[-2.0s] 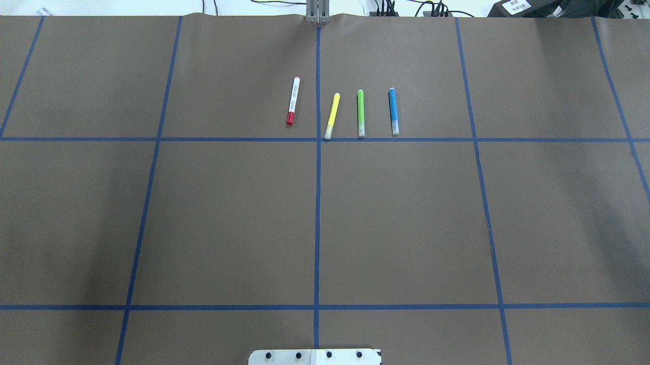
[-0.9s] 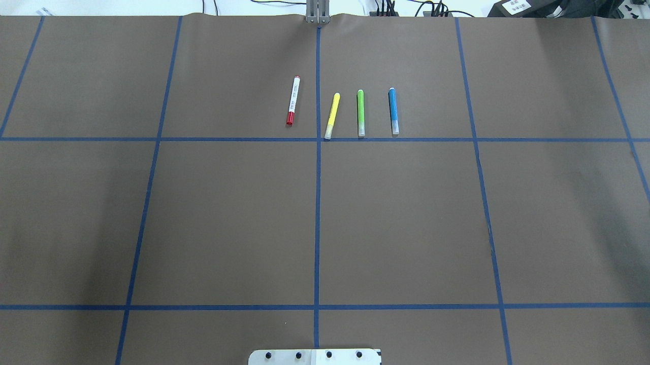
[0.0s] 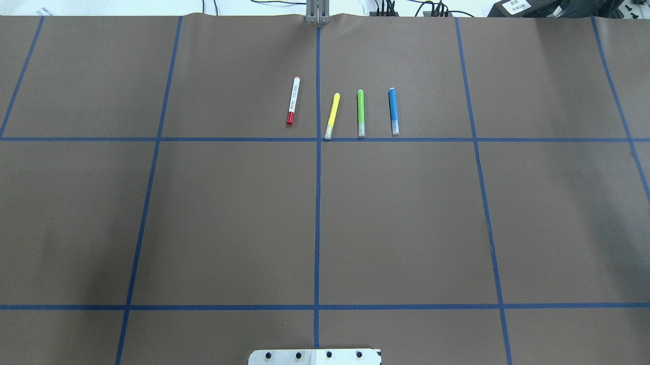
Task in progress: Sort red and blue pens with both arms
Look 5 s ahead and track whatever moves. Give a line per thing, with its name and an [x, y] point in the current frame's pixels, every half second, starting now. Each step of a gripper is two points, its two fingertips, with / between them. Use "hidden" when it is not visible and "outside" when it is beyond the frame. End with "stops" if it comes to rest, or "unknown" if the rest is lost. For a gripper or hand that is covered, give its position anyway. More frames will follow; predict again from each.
white marker with red cap: [294, 100] [294, 100] [294, 100] [294, 100] [294, 100] [294, 100] [294, 100] [294, 100] [295, 100] [263, 96] [174, 104]
robot's left gripper: outside outside [38, 140]/[69, 149] [140, 133]/[172, 139] [221, 134]/[255, 139] [265, 123]/[297, 129] [277, 119]/[303, 125] [283, 122]/[303, 126] [290, 124]/[296, 125] [266, 119]/[272, 119] [170, 130]/[177, 130]
robot's right gripper: outside outside [642, 132]/outside [619, 139]/outside [600, 146]/[634, 139] [588, 146]/[623, 140] [581, 147]/[616, 141] stops

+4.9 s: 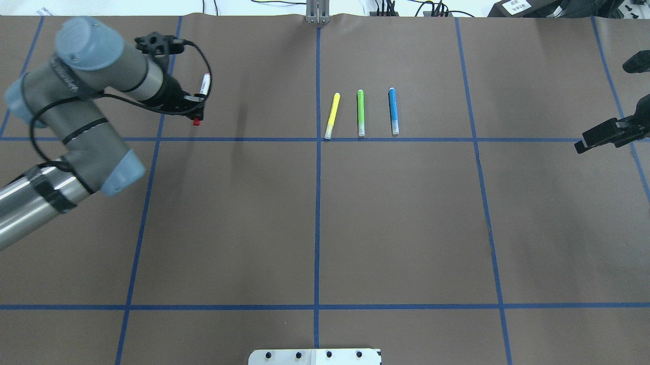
white marker with red cap: [201, 99] [105, 115] hidden hidden hidden hidden hidden hidden hidden hidden hidden
robot's left gripper: [197, 125]/[204, 125] [81, 145]/[88, 144] outside outside outside outside outside outside outside outside outside
robot's right gripper: [578, 150]/[613, 144] [577, 151]/[612, 145] [574, 154]/[608, 148] [570, 157]/[604, 151] [560, 156]/[594, 149] [546, 156]/[581, 151] [545, 156]/[580, 151] [544, 156]/[579, 152] [540, 158]/[575, 156] stops

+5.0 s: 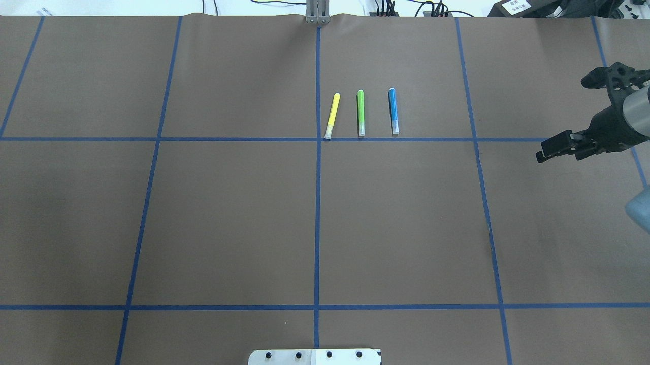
robot's right gripper: [538, 159]/[574, 157] [539, 159]/[574, 157] [536, 157]/[572, 155] [527, 146]/[564, 150] [522, 138]/[559, 145] [524, 135]/[562, 143] [494, 128]/[532, 137] [438, 136]/[475, 143] [407, 129]/[439, 132] [392, 126]/[419, 125] [388, 130]/[409, 129]

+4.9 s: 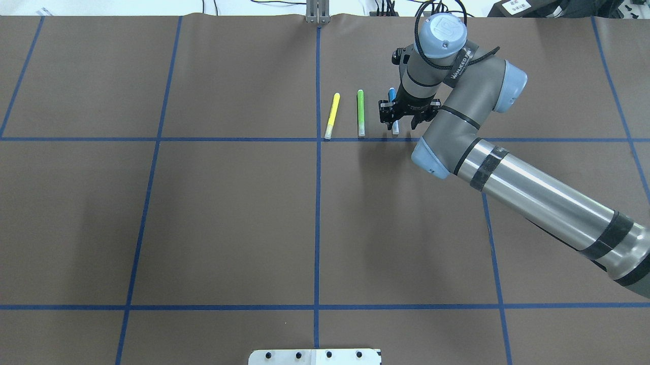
blue pen: [394, 112] [394, 112] [393, 112] [396, 107] [438, 89] [485, 78] hidden hidden hidden hidden hidden
robot's right gripper: [389, 129]/[411, 129] [384, 132]/[403, 131] [386, 133]/[400, 133] [392, 133]/[399, 133] [423, 113]/[430, 114] [531, 97]/[538, 96] outside outside outside outside outside

